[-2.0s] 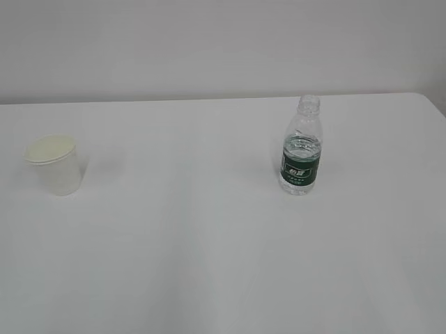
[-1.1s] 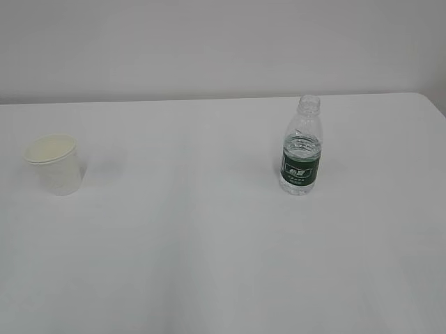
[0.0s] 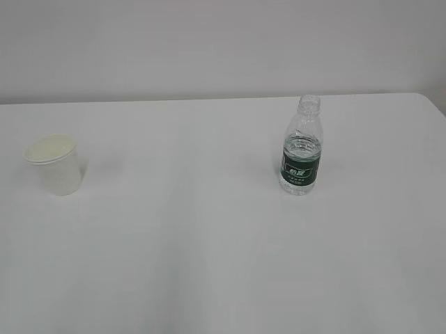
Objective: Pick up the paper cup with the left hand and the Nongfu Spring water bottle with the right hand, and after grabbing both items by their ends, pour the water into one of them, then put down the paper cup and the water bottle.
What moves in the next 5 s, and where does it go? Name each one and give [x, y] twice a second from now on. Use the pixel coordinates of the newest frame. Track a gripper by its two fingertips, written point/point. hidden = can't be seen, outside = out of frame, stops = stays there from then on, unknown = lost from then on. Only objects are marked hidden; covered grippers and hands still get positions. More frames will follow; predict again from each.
robot's left gripper: outside outside outside outside outside outside outside outside outside outside/[12, 225] outside/[19, 215]
robot's right gripper: outside outside outside outside outside outside outside outside [415, 160]/outside [400, 201]/[444, 189] [393, 224]/[436, 211]

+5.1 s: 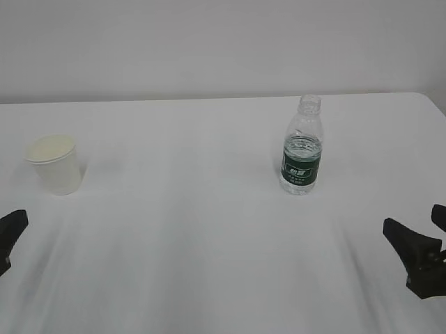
robot's left gripper: outside/[19, 216] outside/[23, 224] outside/[20, 219] outside/[20, 226] outside/[34, 206] outside/[36, 200] stops
robot's right gripper: [389, 226]/[431, 213] [371, 225]/[409, 212] [352, 211]/[387, 196] [339, 210]/[372, 194] [334, 194]/[366, 178] [320, 193]/[349, 178] [312, 188]/[340, 174] [305, 180]/[332, 165] [304, 176]/[331, 161] [298, 180]/[324, 166] [292, 180]/[317, 166]

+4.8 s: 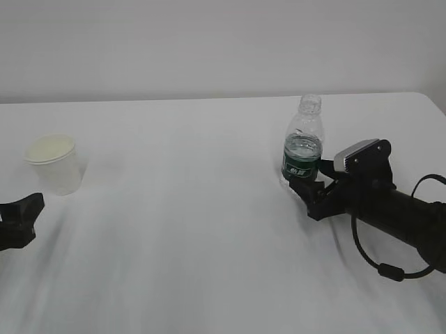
clear water bottle with green label: [303, 148] [304, 145] [303, 144] [299, 146] [298, 145] [299, 141] [298, 132] [295, 127] [293, 129] stops
robot's left gripper: outside/[36, 200] outside/[36, 200] outside/[36, 200] outside/[36, 200] outside/[36, 200] outside/[36, 200] outside/[31, 199] outside/[14, 195] [6, 190]/[40, 191] [26, 190]/[57, 191] [32, 199]/[63, 200]
robot's right gripper: [295, 182]/[320, 168] [289, 177]/[313, 164] [271, 162]/[294, 147] [271, 165]/[295, 151] [273, 164]/[293, 152] [274, 163]/[293, 152] [275, 146]/[295, 132] [271, 149]/[289, 135] stops

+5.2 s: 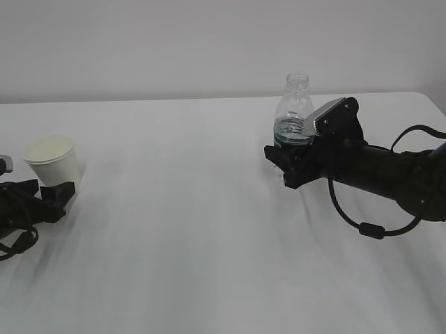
white paper cup: [56, 166] [57, 159] [59, 155] [60, 154] [61, 153] [61, 152] [68, 154] [79, 152] [95, 142] [121, 173] [163, 187]
clear water bottle with green label: [293, 130] [292, 131] [291, 131] [291, 131] [290, 132] [290, 132] [290, 132] [290, 132] [289, 134] [284, 142] [278, 147]
robot's left gripper: [36, 187]/[66, 188] [39, 172]/[69, 173] [42, 162]/[71, 163] [41, 164]/[75, 165] [40, 151]/[76, 152] [47, 154]/[81, 155] [59, 155]/[84, 158] [74, 152]/[97, 157] [96, 142]/[115, 152] [120, 171]/[132, 185] [168, 185]/[178, 204]
robot's right gripper: [269, 152]/[287, 138] [268, 153]/[286, 138] [268, 153]/[286, 138] [267, 153]/[285, 139] [267, 154]/[284, 139] [267, 154]/[284, 140] [267, 154]/[284, 140] [267, 155]/[284, 140] [266, 155]/[284, 140] [261, 165]/[276, 147] [254, 171]/[267, 151]

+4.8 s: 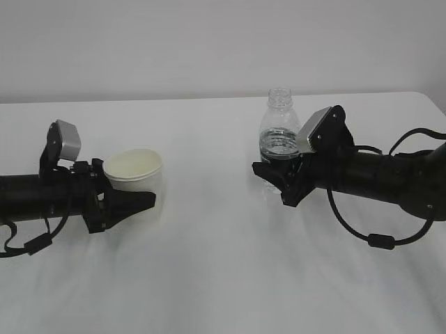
white paper cup: [135, 182] [193, 193] [228, 205] [244, 211] [254, 212] [254, 211] [251, 208] [243, 202] [241, 203] [242, 204] [242, 206]
clear water bottle with green label: [280, 145] [275, 150] [274, 148] [273, 141] [272, 134] [272, 133] [274, 130] stops
robot's left gripper: [141, 180]/[151, 197] [196, 189]/[207, 210] [229, 202]/[241, 226] [252, 214]/[264, 242] [253, 205]/[268, 232] [253, 203]/[267, 231] [253, 204]/[267, 232] [240, 195]/[255, 221] [242, 198]/[255, 225] stops
robot's right gripper: [257, 167]/[271, 148] [252, 174]/[264, 154] [248, 169]/[260, 148] [249, 154]/[261, 130] [249, 154]/[259, 126] [252, 149]/[260, 119] [257, 140]/[265, 110] [261, 134]/[269, 104] [263, 129]/[271, 99] stops

